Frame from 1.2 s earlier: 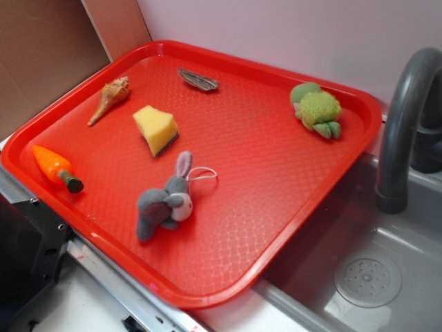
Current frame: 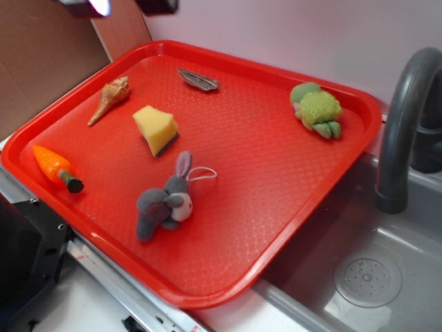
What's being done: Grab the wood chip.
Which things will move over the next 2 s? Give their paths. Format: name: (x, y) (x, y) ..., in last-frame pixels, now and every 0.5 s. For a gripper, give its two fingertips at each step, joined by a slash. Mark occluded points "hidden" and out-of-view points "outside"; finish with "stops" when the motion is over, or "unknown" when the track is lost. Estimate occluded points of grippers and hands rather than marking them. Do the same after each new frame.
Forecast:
robot's right gripper: (107, 12)/(161, 8) (150, 57)/(200, 45) (161, 59)/(206, 43) (175, 80)/(217, 67) (184, 87)/(214, 79)

